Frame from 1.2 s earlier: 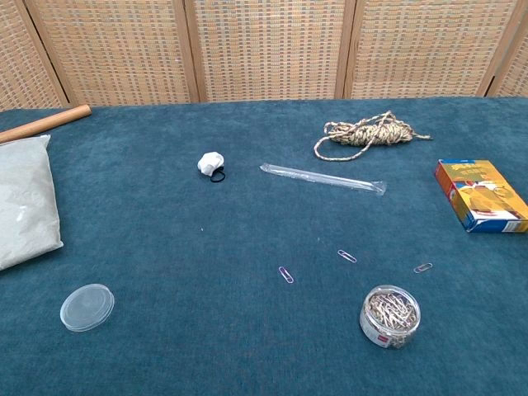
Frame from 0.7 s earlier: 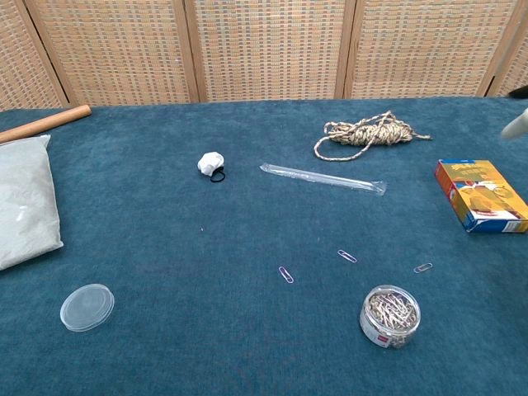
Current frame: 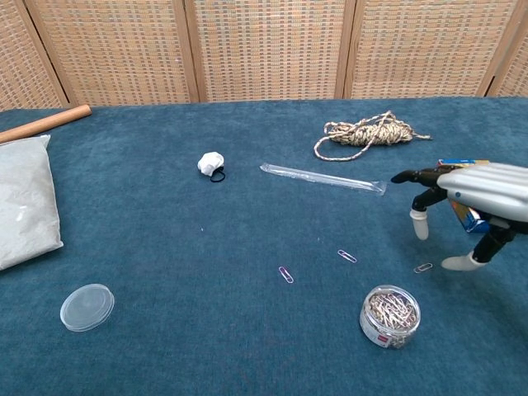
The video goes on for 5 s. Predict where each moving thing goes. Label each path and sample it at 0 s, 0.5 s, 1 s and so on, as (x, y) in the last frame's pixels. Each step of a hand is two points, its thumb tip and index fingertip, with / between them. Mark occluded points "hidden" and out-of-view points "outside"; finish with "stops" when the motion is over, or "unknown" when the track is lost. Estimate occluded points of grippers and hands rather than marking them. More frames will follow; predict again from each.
metal paper clip: (423, 267) (423, 267) (423, 267) (424, 268) (425, 266) (416, 257) (385, 280) (385, 299) (388, 301) (390, 304) (390, 308)
five-fingered robot hand: (443, 264)/(423, 238) (424, 268)/(411, 251) (421, 273)/(410, 260) (419, 276)/(413, 265) (416, 273)/(422, 266) (406, 263)/(413, 256) (375, 289)/(383, 281) (376, 306)/(383, 298) (381, 308)/(386, 301) (386, 308)/(375, 295) (406, 285)/(365, 253)

